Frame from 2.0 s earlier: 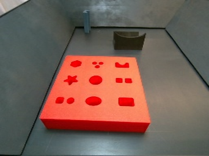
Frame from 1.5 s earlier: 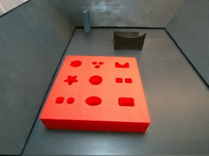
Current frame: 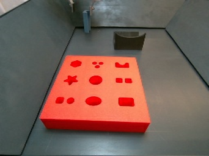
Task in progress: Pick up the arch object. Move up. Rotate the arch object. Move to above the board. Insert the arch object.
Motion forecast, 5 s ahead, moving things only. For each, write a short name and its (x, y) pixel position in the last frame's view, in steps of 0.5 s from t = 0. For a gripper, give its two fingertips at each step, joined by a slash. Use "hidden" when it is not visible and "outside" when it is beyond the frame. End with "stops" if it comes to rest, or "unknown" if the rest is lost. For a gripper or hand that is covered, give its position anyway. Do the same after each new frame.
blue arch-profile peg: (87, 21) (87, 21) (83, 21) (84, 21) (85, 17) (85, 8) (88, 5) (91, 1) (91, 1) (91, 2) (91, 10)
gripper: (91, 15)/(75, 13) (90, 19)/(75, 16) (86, 20)/(80, 18) (87, 19)/(81, 18) (89, 16)/(82, 15) (89, 6)/(82, 5) outside outside outside outside (96, 5)/(86, 5)

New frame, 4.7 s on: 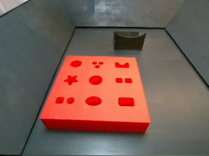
blue arch-profile peg: (90, 3) (91, 15) (92, 29) (93, 34) (93, 36) stops
gripper: outside (96, 13)/(87, 13) (97, 26)/(88, 26) (97, 33)/(88, 33) (103, 32)/(83, 32) (103, 18)/(82, 18) (102, 17)/(82, 15) (100, 18)/(83, 14) (97, 19)/(86, 14) (94, 20)/(89, 13) (91, 20)/(92, 13)

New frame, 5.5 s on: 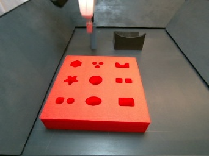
blue arch-profile peg: (93, 36) (93, 36) (92, 24) (91, 12) (90, 6) hidden hidden hidden hidden hidden hidden
gripper: (91, 32)/(92, 24) (92, 36)/(92, 32) (91, 25)/(91, 22) (89, 11)/(90, 8) outside outside outside outside outside outside outside

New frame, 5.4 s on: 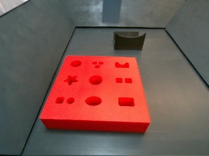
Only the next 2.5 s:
blue arch-profile peg: (112, 5) (120, 26) (126, 40) (128, 47) (126, 50) (125, 51)
gripper: outside (130, 26)/(114, 25) (135, 41)/(121, 40) (137, 50)/(124, 49) (132, 50)/(119, 49) (132, 57)/(119, 56)

